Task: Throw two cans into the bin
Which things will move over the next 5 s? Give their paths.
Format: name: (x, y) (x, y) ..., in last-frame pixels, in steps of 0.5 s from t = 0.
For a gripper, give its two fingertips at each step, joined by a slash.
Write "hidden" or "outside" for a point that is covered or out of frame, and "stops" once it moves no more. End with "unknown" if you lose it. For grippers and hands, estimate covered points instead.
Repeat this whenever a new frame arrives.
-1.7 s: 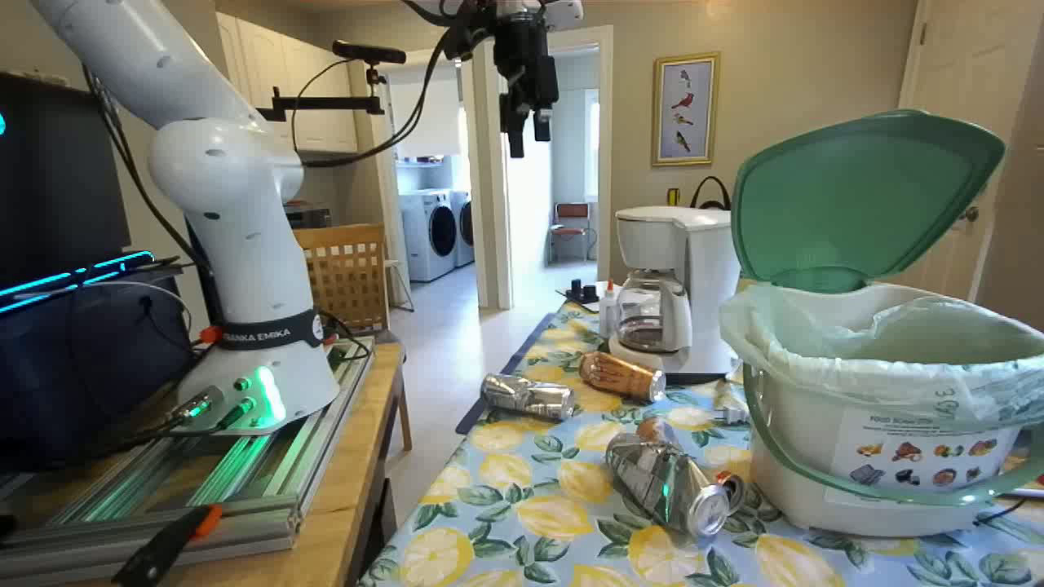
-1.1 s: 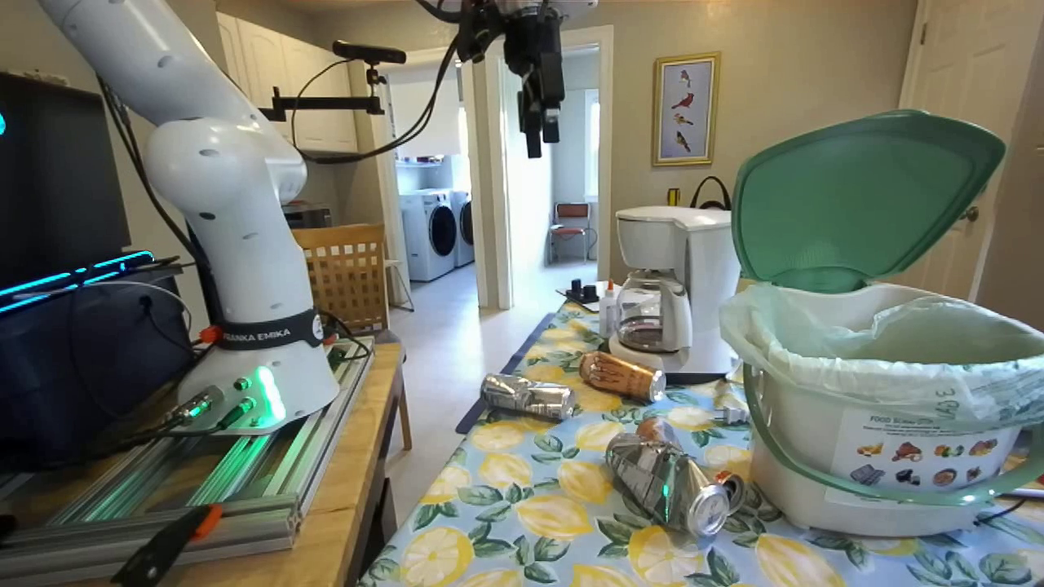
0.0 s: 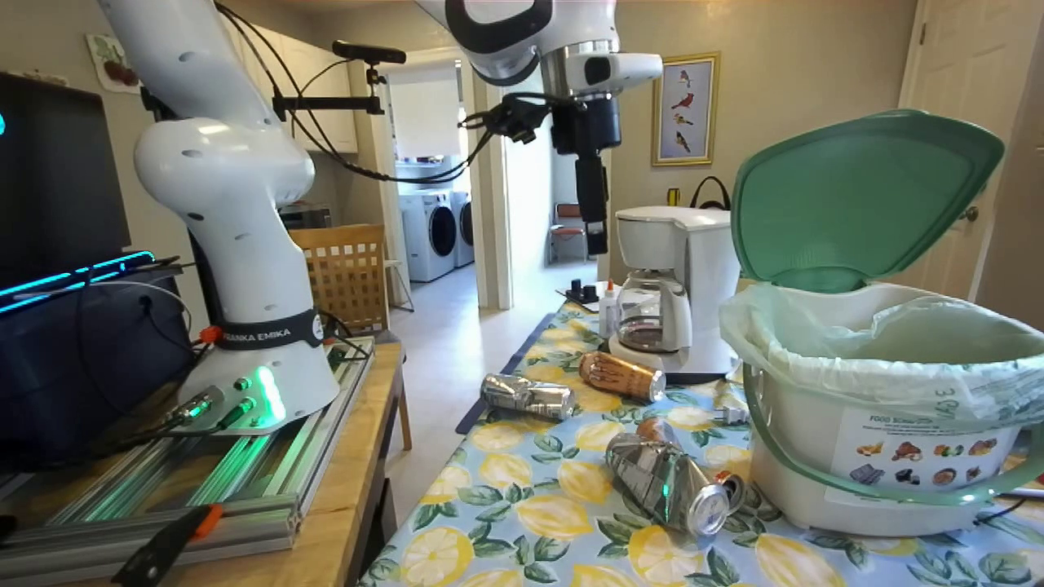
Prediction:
gripper: (600, 253)/(601, 241) (598, 263)/(605, 249) (615, 315)/(631, 291) (628, 366)/(651, 340) (635, 419)/(666, 392) (634, 450)/(669, 424) (649, 468)/(681, 441) (658, 479)/(688, 452) (659, 487)/(688, 460) (665, 491)/(688, 470) (675, 492)/(683, 485)

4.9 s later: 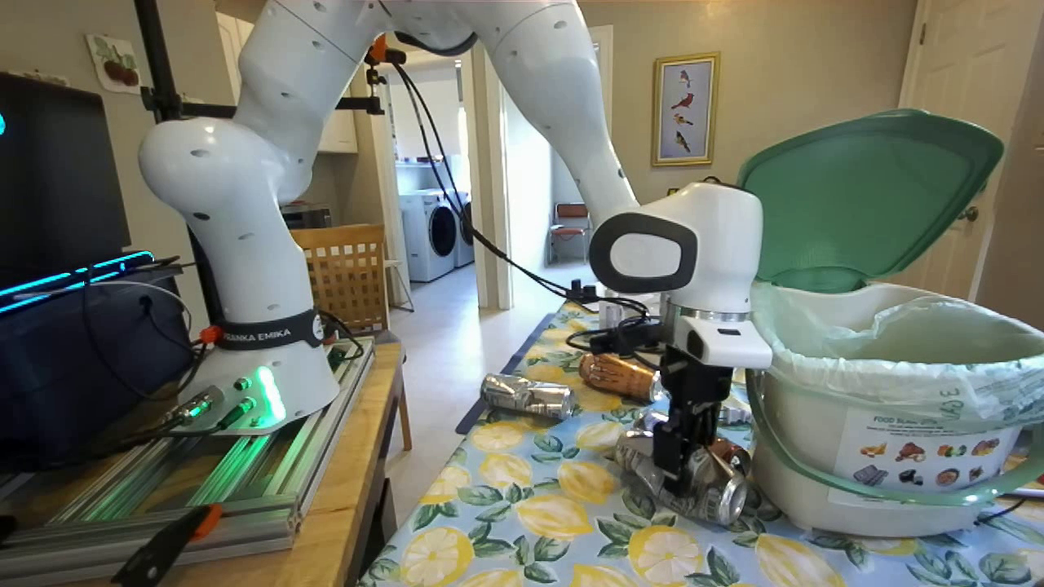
crushed copper and silver can: (695, 447) (695, 441) (695, 435) (695, 432) stops
gripper: (672, 492)/(684, 481) (675, 490)/(682, 484) (669, 481)/(689, 461) (684, 443)/(706, 420) (689, 434)/(708, 410) (691, 433)/(704, 408) (698, 438)/(708, 412) (689, 427)/(704, 403) (676, 415)/(704, 395) (660, 385)/(698, 372) (646, 401)/(686, 391)

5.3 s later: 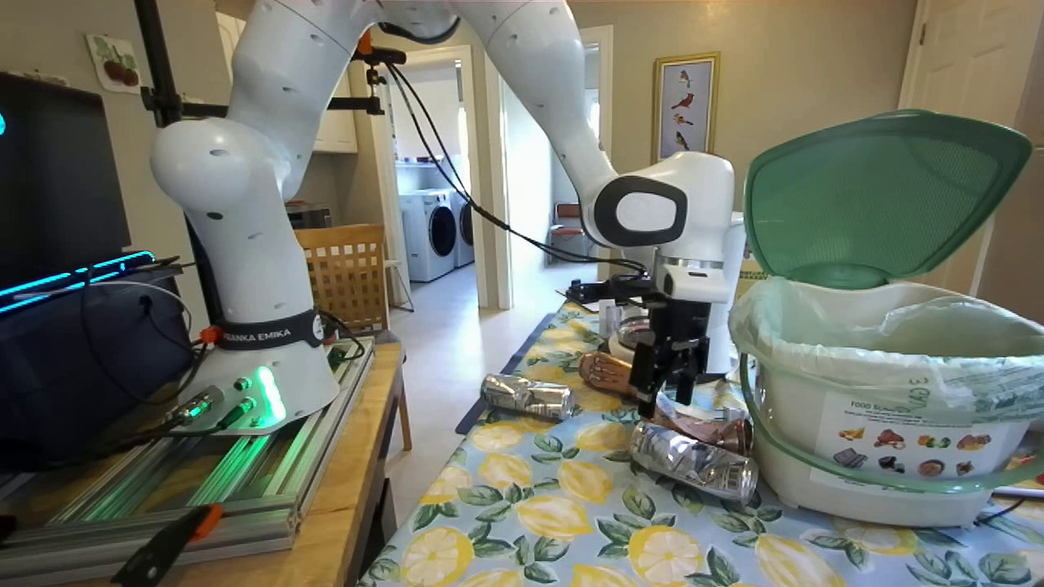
gripper: (647, 415)/(682, 403) (665, 428)/(686, 411) (681, 440)/(693, 419) (689, 441)/(697, 418) (693, 446)/(696, 422) (698, 448)/(698, 428) (704, 446)/(703, 435) (706, 436)/(707, 422) (693, 422)/(701, 403) (677, 434)/(692, 407) (675, 438)/(684, 399)

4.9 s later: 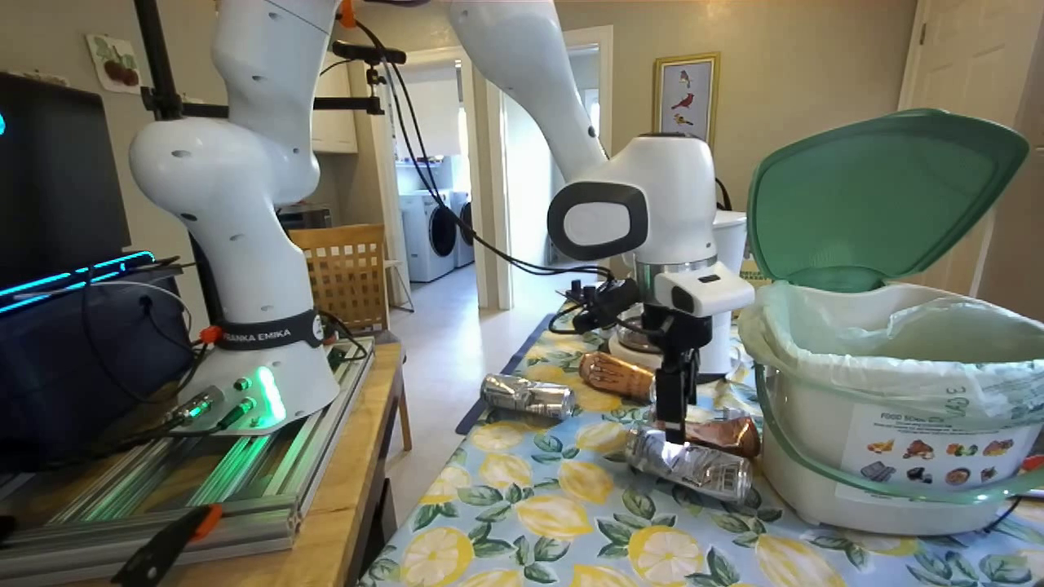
crushed silver can: (688, 465) (688, 465) (688, 465) (688, 465) (686, 467) (689, 467) (692, 462) (695, 457) (693, 449) (692, 444) (694, 433)
crushed copper and silver can: (705, 432) (705, 432) (705, 432) (705, 432) (705, 432) (705, 431) (705, 427) (705, 423) (703, 415) (701, 411) (700, 404)
gripper: (676, 440)/(687, 404) (669, 450)/(676, 408) (665, 469)/(670, 424) (680, 474)/(687, 427) (682, 482)/(692, 433) (690, 485)/(700, 435) (703, 481)/(710, 431) (709, 475)/(715, 426) (711, 461)/(713, 415) (707, 460)/(708, 414) (715, 449)/(715, 419)

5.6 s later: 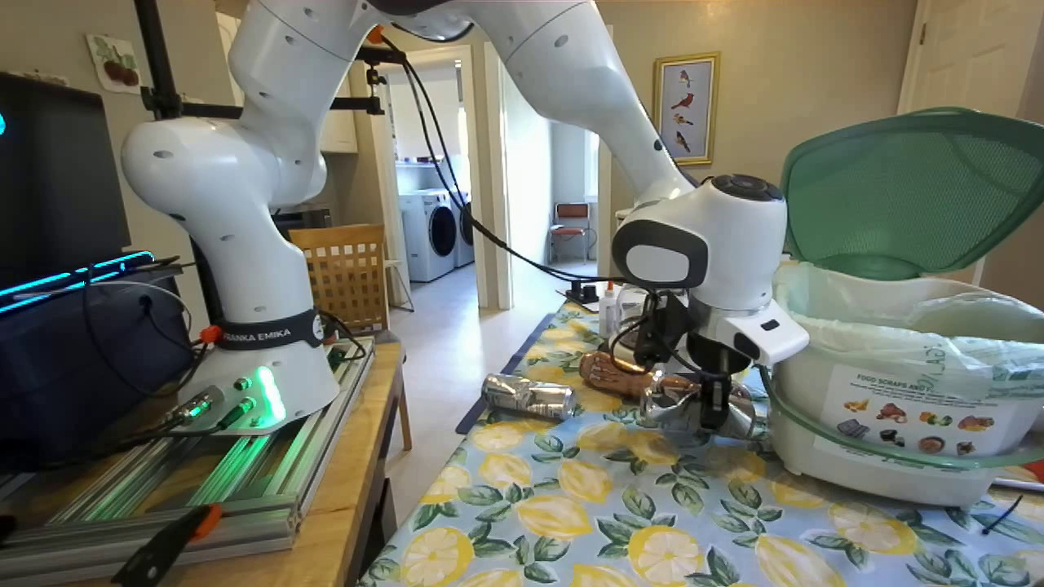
crushed silver can: (698, 414) (695, 410) (675, 401) (654, 374) (630, 335) (629, 301) (657, 270) (705, 257) (755, 246) (807, 238) (833, 241)
crushed copper and silver can: (701, 393) (701, 393) (690, 388) (672, 364) (648, 326) (647, 292) (678, 260) (729, 243) (783, 229) (841, 216) (870, 218)
gripper: (706, 429)/(706, 420) (704, 427)/(706, 420) (686, 417)/(690, 412) (666, 391)/(670, 386) (637, 352)/(642, 348) (644, 315)/(648, 313) (673, 279)/(677, 277) (720, 259)/(722, 257) (780, 247)/(779, 245) (845, 243)/(842, 240) (874, 247)/(869, 244)

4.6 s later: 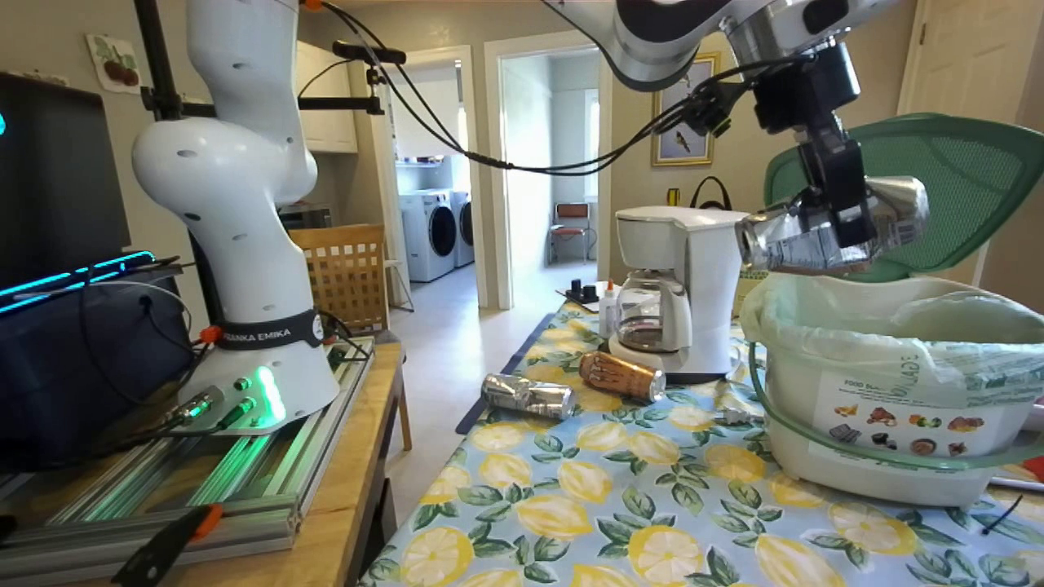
crushed silver can: (817, 238) (835, 242) (835, 246) (849, 257) (864, 265) (880, 274) (892, 281) (902, 287) hidden hidden hidden
crushed copper and silver can: (855, 215) (873, 219) (873, 222) (886, 236) (899, 246) (911, 256) (922, 263) (931, 271) hidden hidden hidden
gripper: (857, 243)/(853, 241) (874, 246)/(869, 244) (873, 250)/(868, 248) (886, 263)/(881, 260) (899, 269)/(893, 266) (912, 280)/(905, 276) (925, 287)/(918, 283) (939, 296)/(924, 286) (958, 288)/(921, 265) (900, 275)/(880, 250) (838, 237)/(836, 220)

